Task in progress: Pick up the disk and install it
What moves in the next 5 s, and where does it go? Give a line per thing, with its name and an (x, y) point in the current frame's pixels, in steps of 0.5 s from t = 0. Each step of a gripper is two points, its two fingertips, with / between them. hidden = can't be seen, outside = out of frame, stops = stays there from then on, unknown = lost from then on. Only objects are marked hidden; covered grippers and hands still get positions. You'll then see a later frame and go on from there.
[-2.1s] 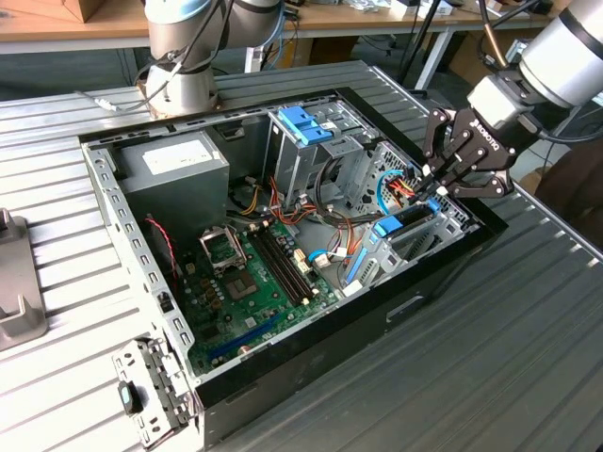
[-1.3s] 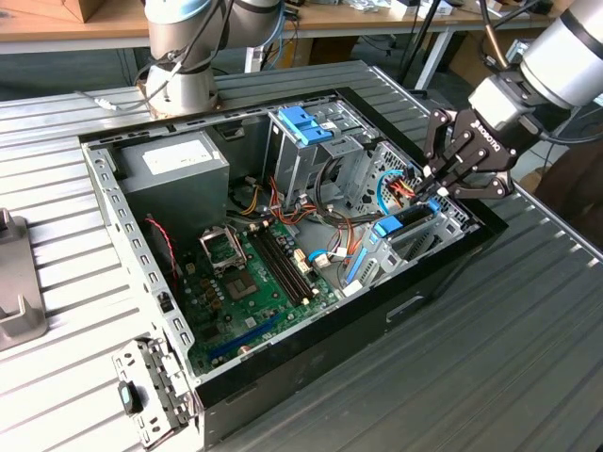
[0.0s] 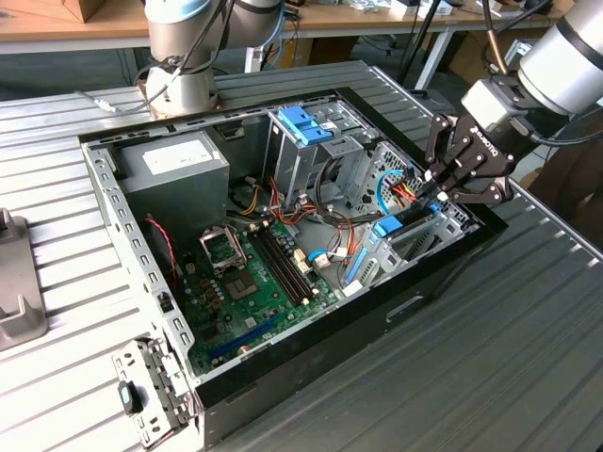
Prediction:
gripper: (425, 194)/(428, 198) (425, 194)/(428, 199) (422, 190)/(430, 203) (418, 191)/(427, 205) (416, 193)/(425, 206) (416, 193)/(425, 206) (419, 197)/(422, 201) (419, 197)/(422, 201) (421, 201)/(424, 205) (419, 203)/(422, 207) (410, 205)/(413, 209)

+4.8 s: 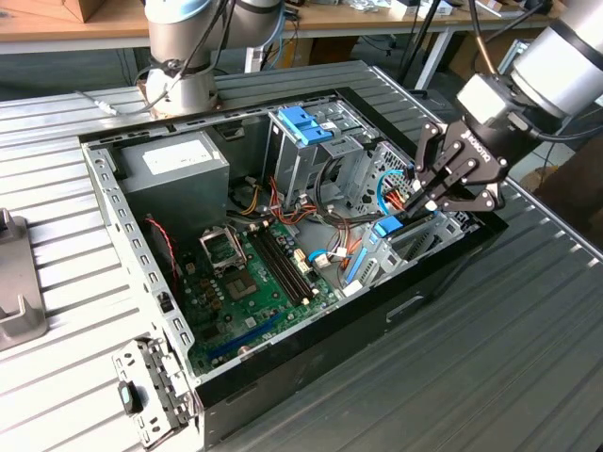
gripper: (413, 205)/(416, 209) (412, 204)/(414, 208) (416, 201)/(418, 205) (419, 199)/(422, 203) stops

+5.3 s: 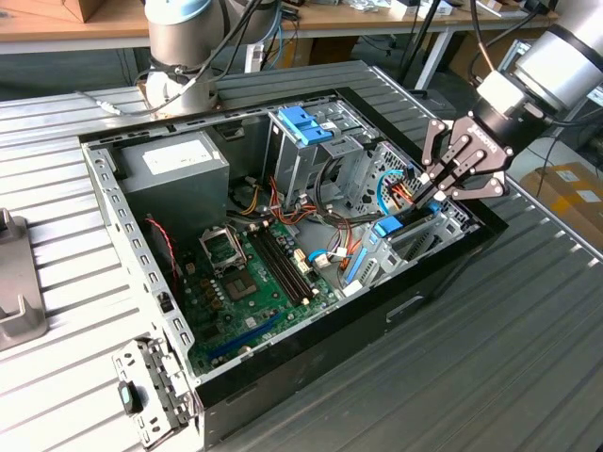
gripper: (420, 199)/(423, 202) (420, 199)/(423, 202) (422, 198)/(425, 202) (422, 198)/(425, 202) (421, 201)/(424, 205) (419, 203)/(422, 207) (419, 203)/(422, 207) (417, 200)/(425, 210) (419, 197)/(427, 207) (424, 187)/(433, 198) (430, 183)/(433, 186)

